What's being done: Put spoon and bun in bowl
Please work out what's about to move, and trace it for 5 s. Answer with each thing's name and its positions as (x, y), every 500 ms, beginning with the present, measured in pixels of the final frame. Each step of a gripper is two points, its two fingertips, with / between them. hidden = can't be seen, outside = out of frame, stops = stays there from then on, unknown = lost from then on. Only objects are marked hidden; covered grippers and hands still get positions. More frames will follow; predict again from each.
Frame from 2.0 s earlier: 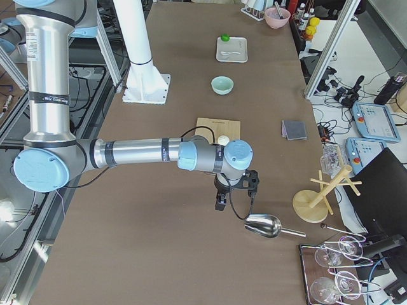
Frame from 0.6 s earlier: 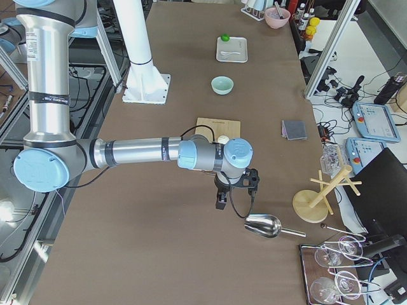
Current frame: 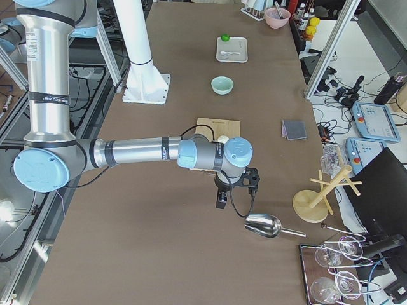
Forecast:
white spoon: (230, 53) (230, 53) (230, 53) (230, 53) (230, 53) (230, 53) (230, 53) (230, 53) (232, 50) (235, 44) (239, 40)
left gripper: (220, 208)/(221, 201) (226, 203)/(227, 196) (231, 197)/(233, 191) (236, 192)/(237, 185) (237, 186)/(238, 180) (238, 180)/(239, 174) (239, 173)/(240, 167) (241, 166)/(241, 161) (241, 159)/(241, 153) (240, 151)/(241, 146) (239, 144)/(240, 139)
right gripper: outside outside outside (235, 28)/(236, 25) (233, 39)/(234, 37) (232, 50)/(232, 48) (232, 53)/(232, 50) (232, 55)/(232, 52) (234, 52)/(234, 49) (238, 47)/(238, 44) (241, 42)/(241, 40)

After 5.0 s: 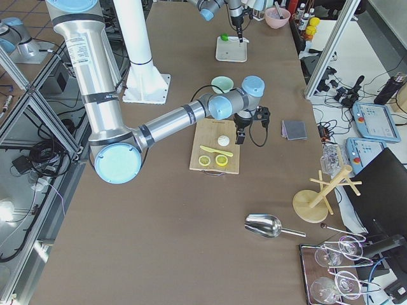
white spoon: (238, 40) (242, 39) (245, 38) (245, 46) (239, 58) (232, 70) hidden hidden hidden hidden (228, 85)
white bun: (223, 140) (223, 140) (223, 140) (225, 137) (228, 129) (231, 122) (234, 117) (235, 111) (231, 100) (228, 89) (225, 78)
left gripper: (239, 144)/(240, 139) (233, 145)/(234, 139) (226, 145)/(228, 140) (225, 140)/(226, 135) (228, 132)/(229, 127) (232, 123)/(232, 119) (234, 118)/(234, 114) (234, 112)/(235, 108) (231, 101)/(231, 97) (227, 89)/(228, 86) (224, 79)/(224, 76)
right gripper: (241, 43)/(241, 40) (245, 42)/(245, 39) (248, 41)/(248, 38) (248, 48)/(248, 45) (242, 60)/(242, 57) (236, 72)/(236, 69) (232, 75)/(232, 73) (231, 72)/(231, 69) (239, 62)/(239, 60) (247, 53)/(247, 50) (254, 44)/(254, 41)

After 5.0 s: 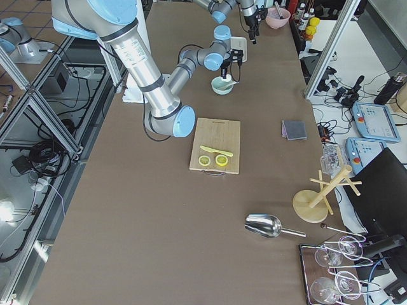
left gripper: (224, 79)/(225, 76) (224, 80)/(224, 77) (223, 82)/(224, 79) (236, 111)/(238, 108) (248, 140)/(252, 136) (246, 173)/(249, 168) (239, 208)/(241, 202) (235, 225)/(237, 218) stops
right gripper: (254, 44)/(254, 41) (253, 44)/(253, 41) (252, 44)/(252, 41) (251, 31)/(252, 28) (251, 18)/(251, 16) outside outside outside outside outside outside

